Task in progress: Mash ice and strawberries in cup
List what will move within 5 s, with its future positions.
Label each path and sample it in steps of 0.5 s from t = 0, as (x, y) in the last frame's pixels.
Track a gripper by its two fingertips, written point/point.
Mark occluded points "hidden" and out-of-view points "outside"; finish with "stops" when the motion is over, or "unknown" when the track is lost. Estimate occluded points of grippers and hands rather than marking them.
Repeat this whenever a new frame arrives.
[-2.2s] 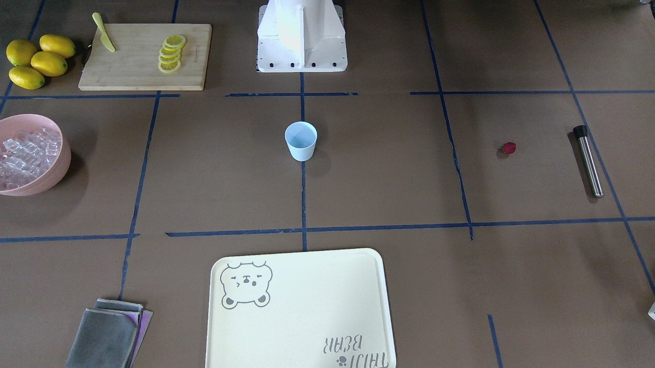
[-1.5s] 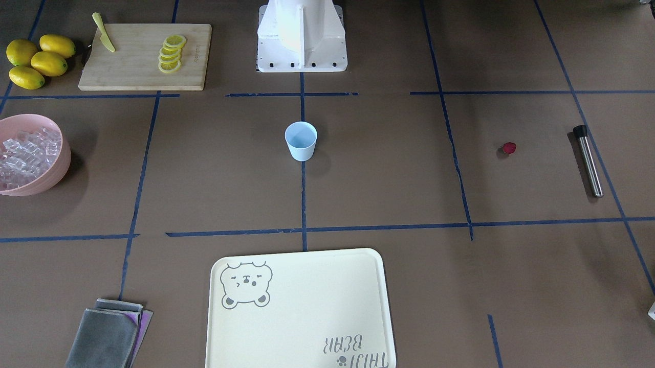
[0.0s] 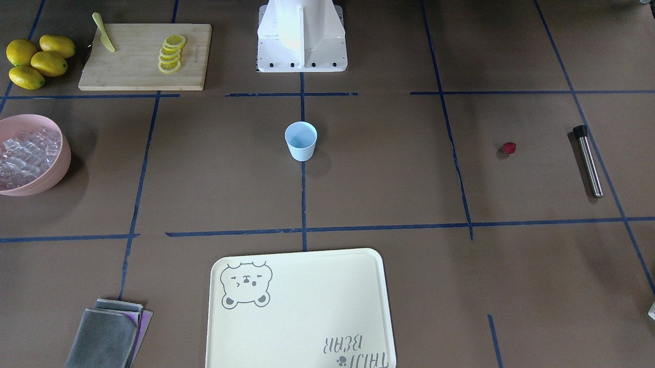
robot's right gripper: outside outside outside (11, 132)/outside (20, 138)/outside (20, 138)/outside (22, 137)/(1, 148) (23, 138)/(2, 148) (22, 139)/(3, 147) (16, 139)/(6, 143) outside

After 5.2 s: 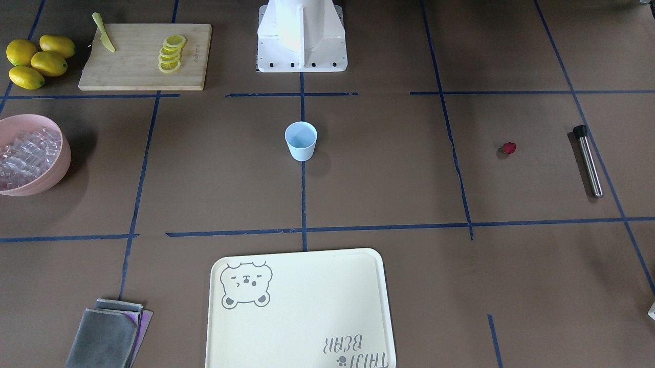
clear ice cube: hidden hidden hidden hidden (273, 116) (280, 119) (291, 125) (303, 131) hidden hidden hidden
robot's right gripper: outside outside (38, 138)/(26, 142) (178, 123)/(168, 126) (258, 108)/(249, 110) (293, 114)/(284, 115) (307, 121)/(298, 123) (306, 123)/(297, 124) (313, 120)/(289, 124) (315, 114)/(277, 120) (246, 106)/(201, 110)

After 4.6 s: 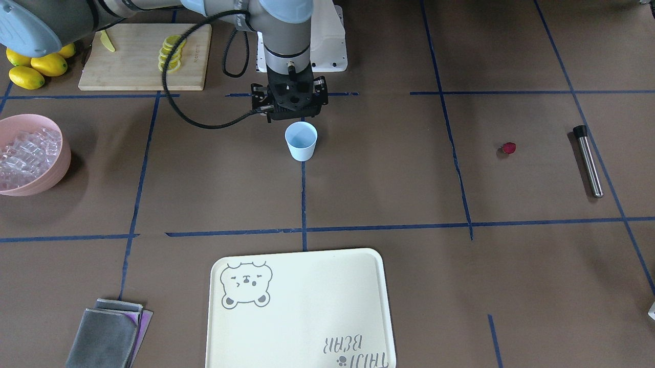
robot's right gripper: (309, 113)/(270, 118) (224, 106)/(177, 109) (135, 107)/(86, 110) (58, 118)/(13, 116) (34, 142)/outside (37, 146)/outside (50, 146)/(11, 141) (47, 148)/(13, 143) (44, 150)/(16, 145) (42, 150)/(20, 146) (43, 150)/(22, 146)

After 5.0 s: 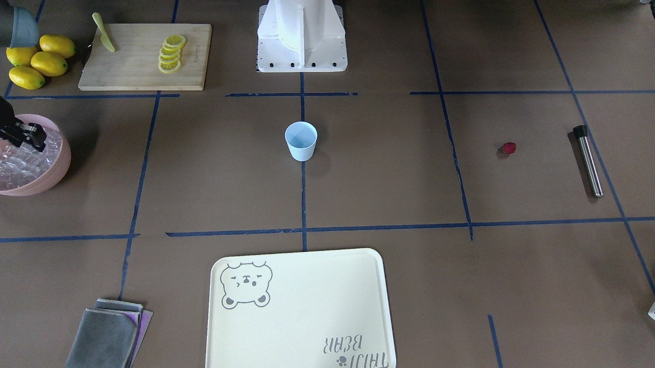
clear ice cube: (30, 149) (26, 143) (22, 137) (49, 132) (121, 130) (208, 129) (296, 128) (304, 135) (301, 141) hidden hidden
robot's right gripper: (43, 150)/(22, 146) (41, 149)/(27, 147) (34, 142)/(24, 141) (57, 134)/(46, 133) (167, 121)/(155, 121) (261, 122)/(251, 121) (312, 124)/(302, 123) (309, 125)/(300, 124) (307, 126)/(296, 125) (317, 125)/(281, 121) (290, 117)/(248, 115)

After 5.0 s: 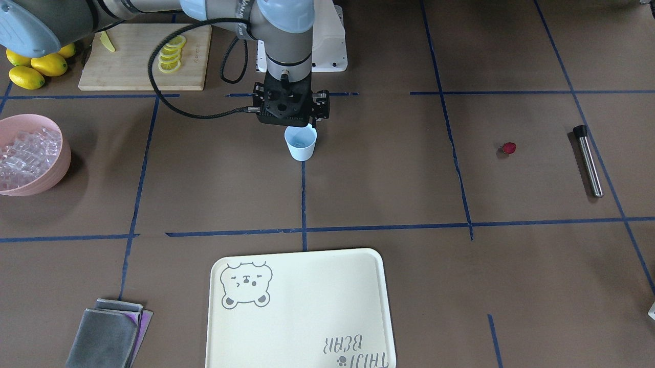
robot's right gripper: (286, 116)/(244, 115) (198, 120)/(151, 120) (114, 128)/(65, 125) (42, 140)/outside (25, 156)/outside (22, 162)/outside (25, 165)/outside (30, 168)/(3, 165) stops

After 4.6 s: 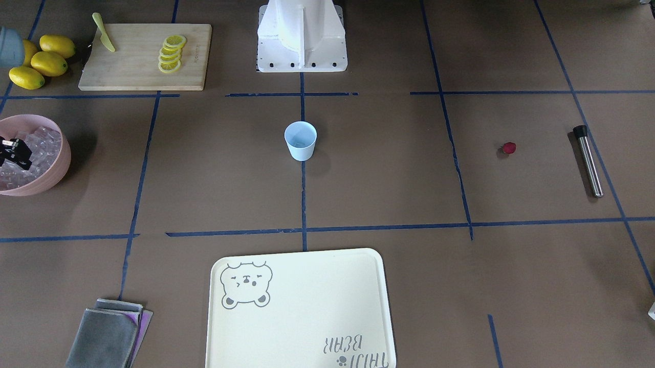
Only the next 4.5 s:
clear ice cube: (15, 166) (14, 164) (13, 163) (12, 162) (75, 149) (142, 136) (210, 123) (264, 118) (292, 123) (300, 127)
robot's right gripper: (30, 168)/(5, 165) (33, 167)/(8, 165) (31, 167)/(13, 166) (28, 165)/(16, 164) (31, 150)/(18, 149) (116, 144)/(103, 145) (219, 122)/(207, 122) (284, 117)/(273, 116) (304, 123)/(294, 122) (307, 127)/(297, 126)

